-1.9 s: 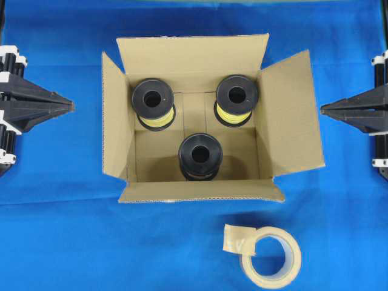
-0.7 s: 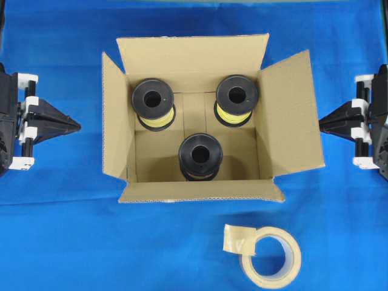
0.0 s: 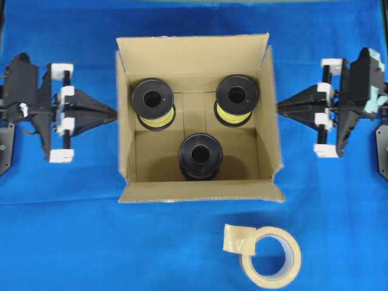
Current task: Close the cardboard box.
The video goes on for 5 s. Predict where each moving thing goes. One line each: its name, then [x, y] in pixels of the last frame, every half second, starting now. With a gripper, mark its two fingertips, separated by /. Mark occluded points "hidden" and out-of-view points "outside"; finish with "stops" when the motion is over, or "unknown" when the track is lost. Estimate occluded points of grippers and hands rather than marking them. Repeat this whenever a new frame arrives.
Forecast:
cardboard box: [199, 119] [199, 119] [199, 119] [199, 119] [198, 111] [198, 109] [198, 109] [198, 109] [198, 109] [197, 108] [196, 104]
robot's left gripper: [119, 113]/[120, 116] [158, 111]/[158, 113] [169, 121]/[169, 123] [201, 102]/[202, 104] [222, 62]/[223, 65] [225, 67]/[225, 69] [224, 67]/[225, 70] [224, 68]/[225, 70] [224, 68]/[224, 70] [224, 69]/[224, 72] [224, 71]/[224, 74]
robot's right gripper: [273, 110]/[273, 105] [235, 118]/[235, 113] [229, 122]/[230, 118] [228, 125]/[228, 120] [226, 128]/[226, 123] [226, 131]/[226, 127] [226, 134]/[227, 129] [263, 187]/[261, 181] [270, 248]/[268, 243] [264, 227]/[262, 222] [258, 156]/[258, 150]

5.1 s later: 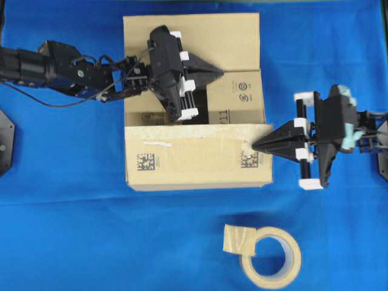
cardboard box: [196, 103] [196, 103] [196, 103] [196, 103] [196, 103] [196, 103] [196, 107] [197, 115] [197, 123] [198, 129] [198, 129]
robot's left gripper: [224, 72]/[224, 74] [224, 72]/[225, 74] [222, 42]/[223, 45] outside outside [191, 2]/[192, 4] [193, 22]/[194, 24] [198, 79]/[199, 81] [193, 117]/[194, 120] [191, 126]/[191, 129] [188, 134]/[188, 136]
robot's right gripper: [256, 149]/[256, 144] [252, 150]/[253, 145] [251, 150]/[251, 145] [251, 149]/[251, 145] [251, 150]/[251, 145] [250, 150]/[251, 145] [251, 150]/[251, 145] [250, 149]/[250, 145] [250, 147]/[250, 142] [249, 133]/[250, 128] [250, 118]/[251, 114]

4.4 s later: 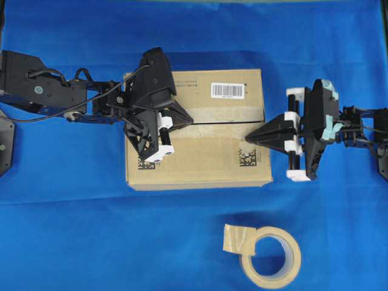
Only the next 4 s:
robot's left gripper: [191, 126]/[191, 128] [188, 133]/[188, 136] [188, 130]/[188, 133] [152, 123]/[151, 126] [139, 123]/[139, 126] [142, 123]/[142, 125] stops
robot's right gripper: [249, 137]/[250, 133] [250, 118]/[251, 114] [251, 119]/[251, 114] [251, 119]/[251, 114] stops

